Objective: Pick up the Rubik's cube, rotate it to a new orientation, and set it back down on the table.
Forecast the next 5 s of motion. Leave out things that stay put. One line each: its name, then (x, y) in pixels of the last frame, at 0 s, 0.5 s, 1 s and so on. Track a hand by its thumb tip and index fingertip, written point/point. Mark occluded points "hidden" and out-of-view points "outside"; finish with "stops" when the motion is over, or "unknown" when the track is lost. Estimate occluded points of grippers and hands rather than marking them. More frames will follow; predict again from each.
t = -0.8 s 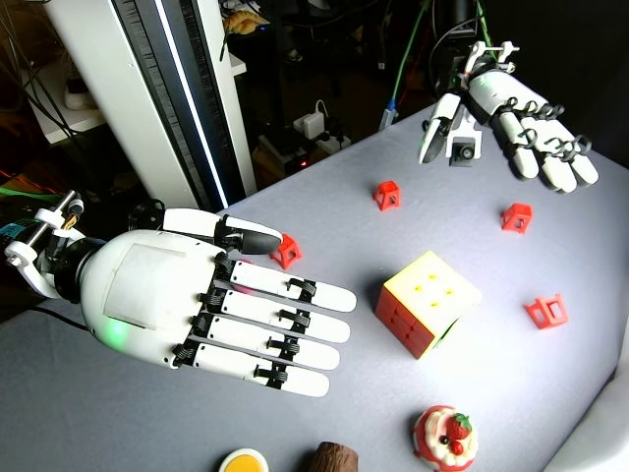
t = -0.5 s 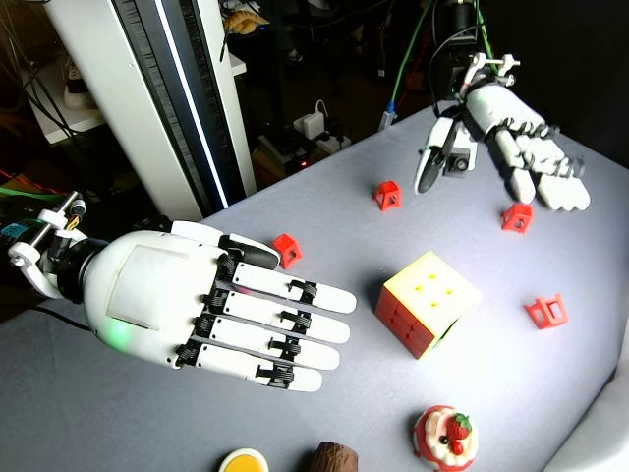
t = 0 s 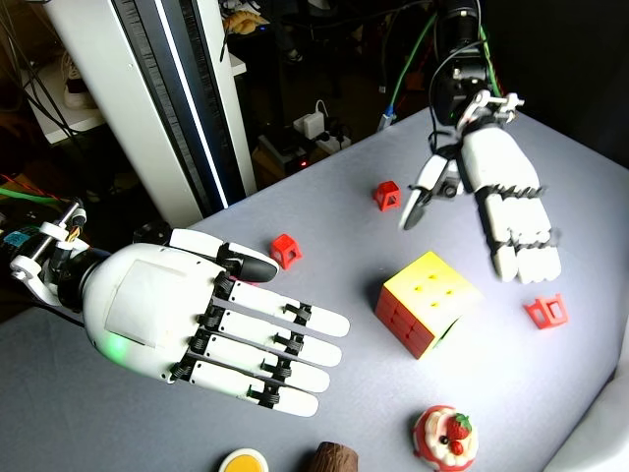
Rubik's cube: (428, 304) (428, 304) (428, 304) (428, 304) (424, 297) (420, 287) (414, 273) (407, 254) (401, 242) (396, 235) (390, 228)
left robot hand: (276, 270)/(349, 327) (276, 279)/(346, 335) (274, 282)/(343, 340) (274, 284)/(342, 341) (275, 282)/(343, 340) (276, 275)/(344, 334) (281, 265)/(350, 323) (297, 270)/(370, 325) (309, 267)/(385, 315) (319, 258)/(397, 297) (330, 249)/(410, 279)
right robot hand: (404, 228)/(506, 279) (402, 252)/(498, 316) (403, 265)/(490, 333) (396, 271)/(476, 339) (393, 265)/(463, 329) (389, 257)/(452, 317) (383, 244)/(444, 302) (374, 223)/(437, 276) (368, 210)/(431, 260) (364, 204)/(425, 251) (359, 197)/(419, 242)

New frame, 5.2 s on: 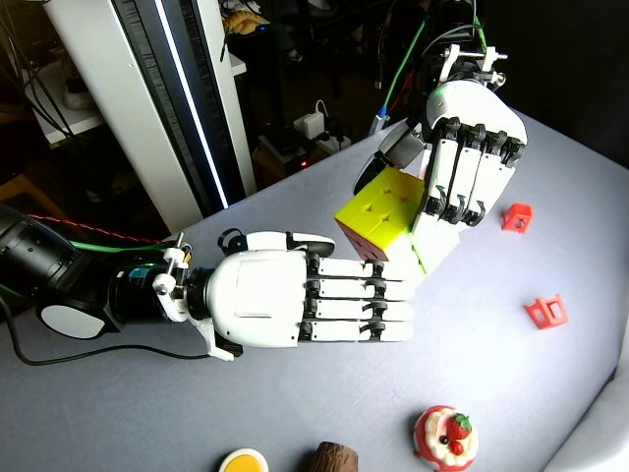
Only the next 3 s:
Rubik's cube: (388, 225) (393, 224) (405, 227) (407, 237) (406, 255) (412, 277) (423, 304)
left robot hand: (334, 246)/(415, 272) (327, 225)/(406, 244) (313, 195)/(388, 199) (300, 185)/(374, 189) (289, 174)/(367, 178) (285, 171)/(364, 178) (284, 172)/(362, 184)
right robot hand: (358, 195)/(417, 239) (360, 193)/(422, 239) (368, 193)/(432, 243) (371, 200)/(434, 254) (369, 223)/(434, 281) (383, 233)/(452, 286) (406, 236)/(484, 278)

